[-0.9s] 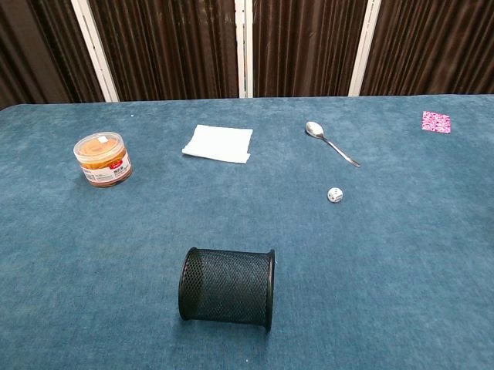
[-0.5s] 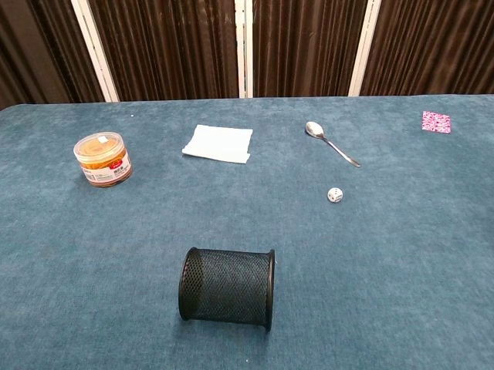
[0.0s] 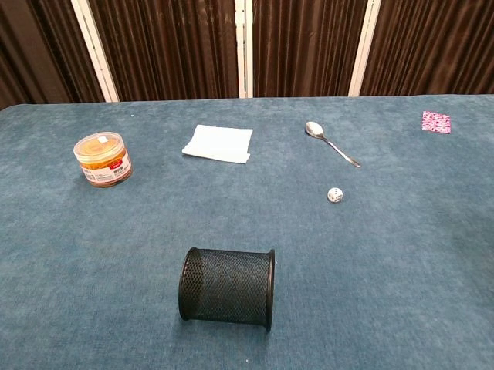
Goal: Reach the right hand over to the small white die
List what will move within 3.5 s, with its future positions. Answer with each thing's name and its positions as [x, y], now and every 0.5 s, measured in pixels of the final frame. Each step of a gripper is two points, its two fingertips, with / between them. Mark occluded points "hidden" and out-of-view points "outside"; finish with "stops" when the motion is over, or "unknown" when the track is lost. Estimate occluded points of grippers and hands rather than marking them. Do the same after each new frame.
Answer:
small white die: [335, 195] [335, 195] [335, 195] [335, 195] [335, 195] [334, 189] [338, 183] [344, 180]
right gripper: outside [392, 154]/[374, 117] [361, 179]/[346, 150] [341, 198]/[329, 175] [338, 202]/[328, 187] [334, 196]/[328, 185] [349, 158]/[339, 139] [366, 125]/[350, 96]

